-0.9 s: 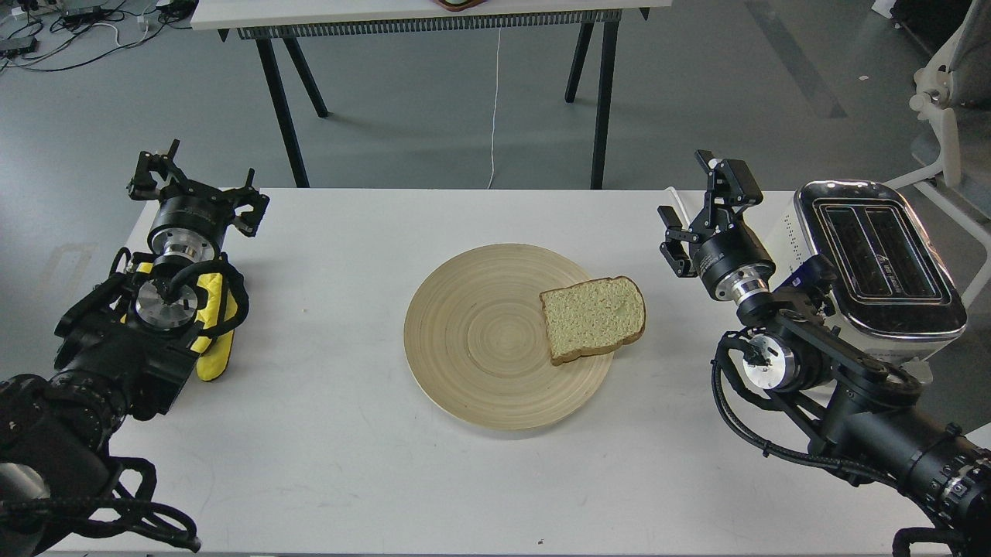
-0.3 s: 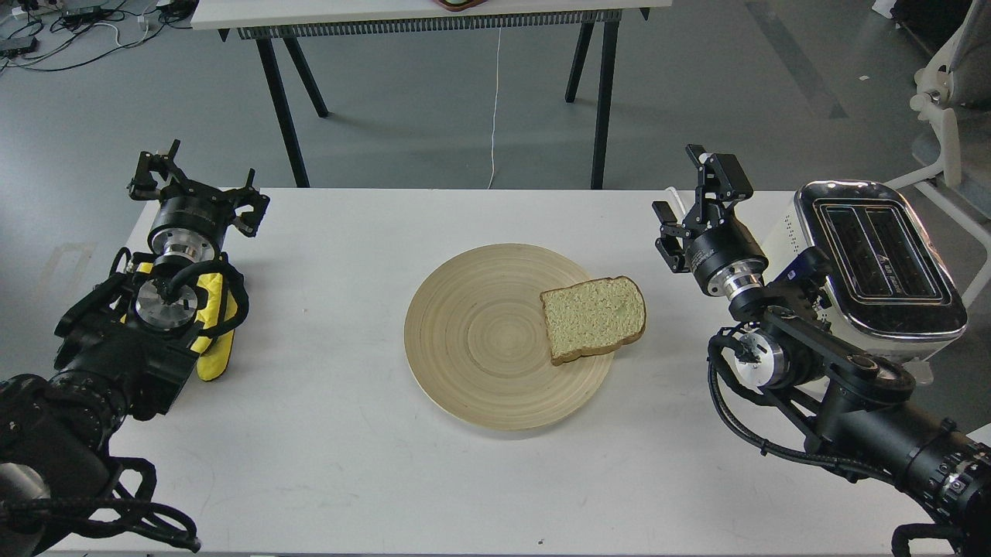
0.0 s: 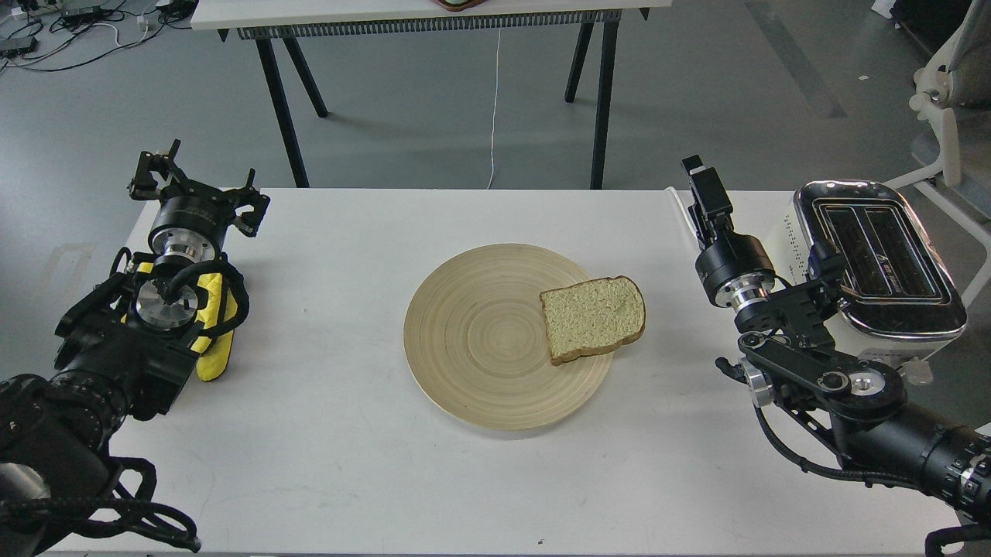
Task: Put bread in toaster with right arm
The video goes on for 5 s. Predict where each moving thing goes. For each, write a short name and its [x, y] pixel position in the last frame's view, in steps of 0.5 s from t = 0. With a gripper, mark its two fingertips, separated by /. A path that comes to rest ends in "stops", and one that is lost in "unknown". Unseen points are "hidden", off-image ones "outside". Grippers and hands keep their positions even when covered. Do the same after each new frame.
slice of bread: [592, 319] [592, 319] [592, 319] [586, 315] [747, 217] [907, 155] [910, 218] [937, 223] [911, 235] [887, 239] [873, 242]
robot's right gripper: [691, 165]/[696, 208] [650, 263]/[672, 293] [623, 295]/[639, 315] [625, 304]/[626, 304] [705, 210]/[705, 210] [972, 141]/[972, 142] [974, 209]/[974, 209] outside [973, 225]/[976, 227] [911, 216]/[945, 245] [886, 182]/[911, 217]

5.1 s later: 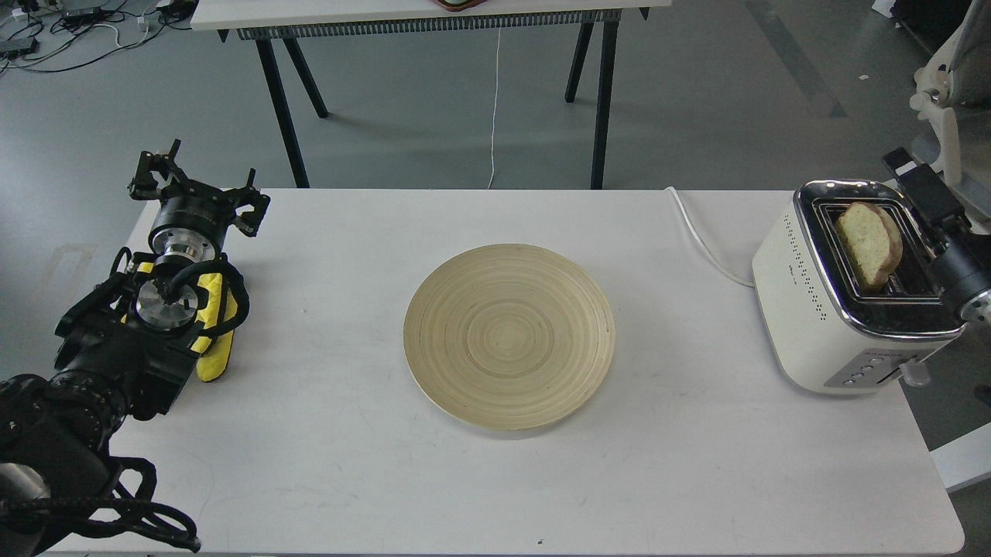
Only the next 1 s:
robot's right gripper: [894, 165]/[913, 203] [822, 118]/[817, 165] [740, 139]/[721, 189]

